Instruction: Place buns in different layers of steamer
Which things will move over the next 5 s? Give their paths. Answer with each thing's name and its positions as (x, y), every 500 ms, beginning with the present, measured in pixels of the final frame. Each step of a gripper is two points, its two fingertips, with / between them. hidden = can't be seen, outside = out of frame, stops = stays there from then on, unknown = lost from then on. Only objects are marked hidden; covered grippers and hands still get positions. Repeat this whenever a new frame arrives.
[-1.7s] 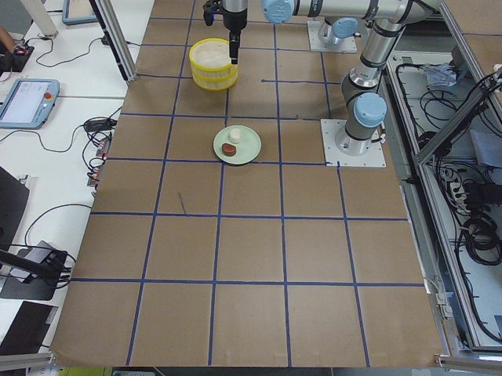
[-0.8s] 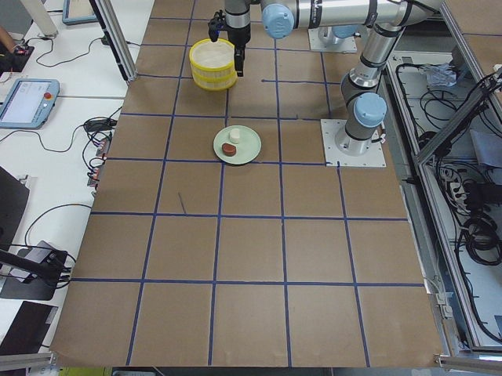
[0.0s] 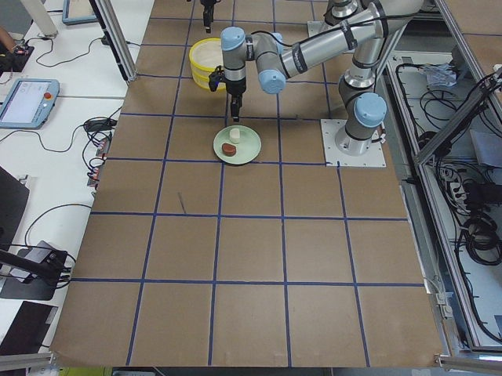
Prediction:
white bun: (235, 136) (235, 136) (235, 136) (235, 136) (235, 136) (235, 137) (232, 133) (228, 113) (221, 77) (214, 70) (206, 65)
yellow steamer layer: (213, 58) (214, 55) (214, 52) (216, 45) (218, 21) (221, 9) stops
left gripper: (208, 33)/(209, 28) (211, 35)/(212, 30) (215, 36)/(215, 33) (218, 32)/(218, 29) (219, 8)/(219, 5) outside outside outside outside outside outside
right gripper: (236, 121)/(235, 113) (232, 129)/(232, 120) (229, 136)/(229, 127) (227, 142)/(227, 133) (230, 141)/(230, 132) (232, 140)/(231, 133) (230, 134)/(229, 128) (225, 113)/(226, 108) (220, 77)/(222, 72) (214, 70)/(217, 65) (211, 65)/(214, 60)

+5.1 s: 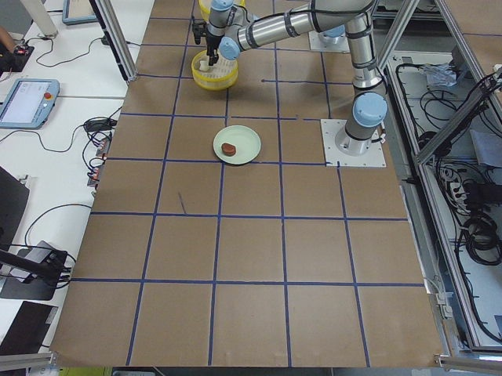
brown bun: (228, 149) (228, 149) (228, 149) (229, 149) (229, 150) (225, 143) (221, 131) (218, 102) (217, 93) (217, 89) (216, 85)
yellow steamer layer: (222, 6) (214, 19) (213, 30) (213, 41) (213, 52) (213, 54) stops
right gripper: (211, 66)/(215, 60) (202, 81)/(205, 73) (207, 103)/(210, 95) (214, 126)/(217, 118) (222, 149)/(224, 141) (221, 145)/(223, 138) (218, 133)/(221, 126) (215, 103)/(217, 98) (215, 94)/(216, 89) (215, 91)/(216, 85) (215, 87)/(216, 80)

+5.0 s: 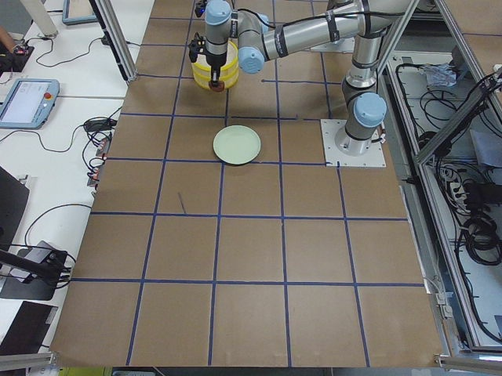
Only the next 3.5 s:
brown bun: (217, 85) (212, 66) (210, 48) (212, 46) (215, 51) (210, 53) (204, 55) (200, 56)
right gripper: (215, 87)/(216, 81) (212, 67)/(213, 61) (210, 50)/(211, 45) (212, 49)/(214, 43) (217, 53)/(218, 47) (219, 57)/(220, 51) (221, 62)/(222, 55) (222, 65)/(223, 57)

